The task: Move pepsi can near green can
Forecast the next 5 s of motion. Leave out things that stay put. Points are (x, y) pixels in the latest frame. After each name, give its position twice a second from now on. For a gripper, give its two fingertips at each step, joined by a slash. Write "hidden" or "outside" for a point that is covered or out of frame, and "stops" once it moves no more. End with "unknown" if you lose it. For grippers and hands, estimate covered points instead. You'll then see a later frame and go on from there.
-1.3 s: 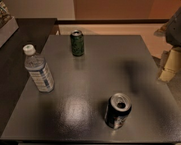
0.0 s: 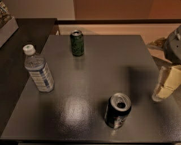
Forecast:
dark blue Pepsi can: (118, 111) (118, 111) (118, 111) (118, 111) (118, 111) (116, 104) (113, 92) (106, 75) (100, 64) (92, 55) (89, 51)
robot gripper: (147, 46)/(155, 99) (137, 56)/(147, 112) (128, 66)/(139, 125) (117, 77)/(128, 131) (109, 93)/(113, 123) (107, 89)/(110, 114) (106, 77)/(107, 100) (101, 61)/(99, 81) (95, 51)/(91, 68) (88, 44)/(83, 57) (85, 40)/(79, 52)

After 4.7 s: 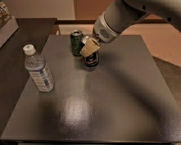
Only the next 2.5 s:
dark blue Pepsi can: (90, 52) (88, 51) (87, 50) (86, 50) (88, 50) (89, 51)
robot gripper: (86, 41)/(80, 53) (84, 40)/(79, 51) (83, 38)/(77, 49) (83, 38)/(77, 48) (85, 38)/(77, 50) (87, 38)/(78, 51)

